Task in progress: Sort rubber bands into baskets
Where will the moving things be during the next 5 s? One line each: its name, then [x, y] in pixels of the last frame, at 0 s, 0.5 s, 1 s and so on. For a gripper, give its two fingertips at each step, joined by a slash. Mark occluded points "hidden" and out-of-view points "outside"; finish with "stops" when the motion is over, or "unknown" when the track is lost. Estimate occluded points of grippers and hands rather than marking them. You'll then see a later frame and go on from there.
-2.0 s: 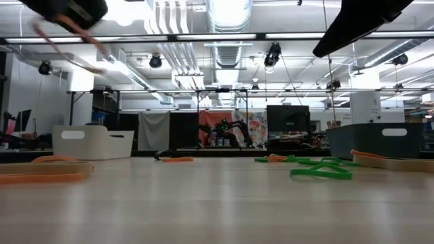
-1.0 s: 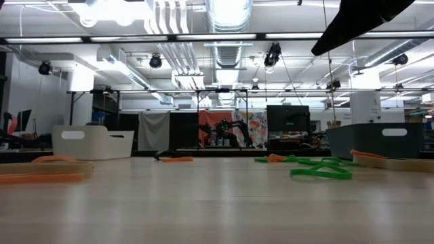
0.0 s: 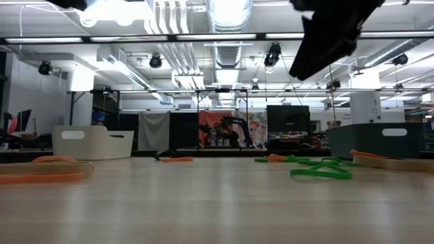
robot's left gripper: [87, 10]/[75, 8] [137, 24]/[129, 21] [158, 34]/[155, 34] [164, 41]/[162, 43] [164, 43]/[162, 45] stops
robot's right gripper: [292, 77]/[299, 80] [278, 95]/[288, 98] [271, 97]/[283, 99] [288, 117]/[301, 117] [294, 149]/[305, 146] [287, 158]/[298, 155] [290, 159]/[295, 157] [291, 151]/[291, 151] [285, 130]/[285, 130] [288, 152]/[293, 151] [287, 160]/[294, 158]

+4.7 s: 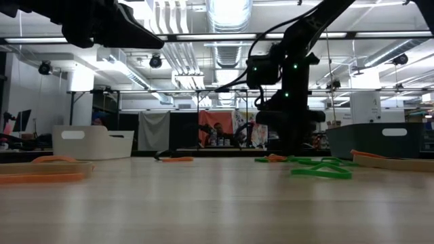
green rubber band: [282, 159] [282, 159] [282, 159] [280, 151] [278, 136] [276, 132] [273, 145] [270, 157] [270, 157] [270, 158] [271, 141]
green rubber band: [296, 160] [296, 160] [297, 160] [292, 152] [286, 141] [283, 138] [282, 148] [281, 159] stops
robot's right gripper: [287, 155]/[295, 153] [287, 159]/[293, 158] [290, 158]/[290, 158] [286, 143]/[286, 143] [280, 121]/[280, 121] [279, 123]/[282, 123] [274, 127]/[281, 127] [274, 152]/[280, 152] [268, 154]/[273, 152] [271, 165]/[275, 163] [276, 160]/[276, 160]

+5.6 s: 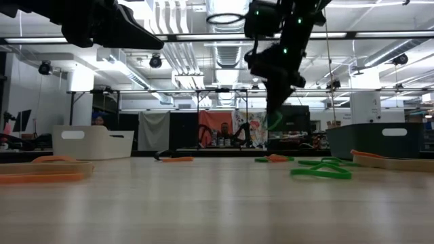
green rubber band: [273, 121] [297, 104] [326, 105] [339, 110] [348, 115] [349, 120] hidden hidden hidden hidden hidden
robot's right gripper: [270, 112]/[270, 112] [298, 92]/[298, 92] [329, 97]/[329, 97] [347, 105]/[347, 105] [347, 106]/[347, 106] [344, 107]/[348, 103] [331, 110]/[337, 104] [292, 97]/[297, 95] [264, 81]/[268, 82] [245, 80]/[247, 82] [251, 93]/[253, 95]

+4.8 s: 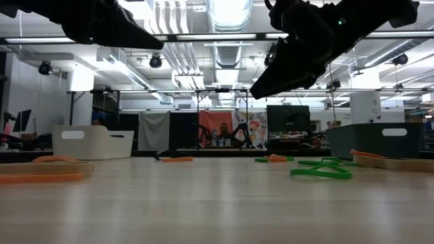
orange rubber band: [60, 163] [60, 163] [60, 163] [60, 163] [60, 164] [61, 165] [61, 165] [61, 163] [61, 161] [52, 128] [29, 51]
robot's left gripper: [162, 46]/[161, 46] [164, 49]/[163, 50] [153, 64]/[151, 62] [85, 101]/[80, 97] [70, 119]/[65, 114] [61, 145]/[54, 143] [55, 165]/[48, 165] [64, 168]/[58, 170] [59, 173]/[59, 173] [70, 142]/[70, 142] [61, 55]/[61, 55]

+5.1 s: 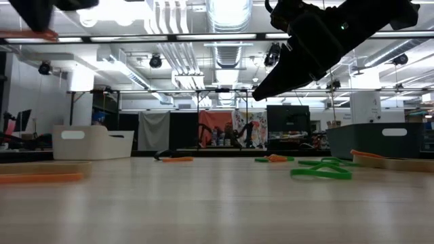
robot's left gripper: [41, 34]/[41, 34] outside outside outside outside outside [87, 10]/[79, 9] [100, 13]/[98, 13] [102, 8]/[101, 8] stops
robot's right gripper: [254, 97]/[255, 97] [253, 96]/[254, 96] [251, 93]/[252, 94] [251, 92]/[252, 93] [249, 91]/[250, 92] [226, 73]/[228, 74] [226, 67]/[227, 67] [223, 71]/[224, 71] [195, 108]/[195, 108] [183, 120]/[184, 119] [184, 131]/[185, 131]

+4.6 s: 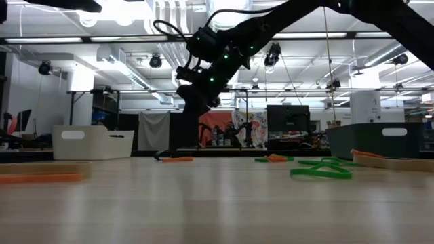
black rubber band: [171, 155] [171, 155] [171, 155] [171, 155] [171, 155] [172, 155] [177, 149] [194, 117] [253, 57] [308, 22] hidden
robot's left gripper: [102, 9]/[101, 9] [102, 10]/[101, 9] [102, 10]/[101, 10] [102, 17]/[100, 17] [101, 17]/[100, 18] [102, 17]/[100, 18] [102, 17]/[100, 18] [102, 17]/[100, 18] [102, 16]/[100, 16] [103, 13]/[101, 12] [104, 5]/[102, 5]
robot's right gripper: [182, 122]/[184, 121] [182, 134]/[184, 133] [182, 144]/[185, 144] [179, 148]/[184, 147] [177, 147]/[182, 145] [176, 150]/[180, 149] [182, 154]/[182, 154] [191, 114]/[191, 114] [244, 50]/[244, 50] [398, 8]/[398, 8] outside

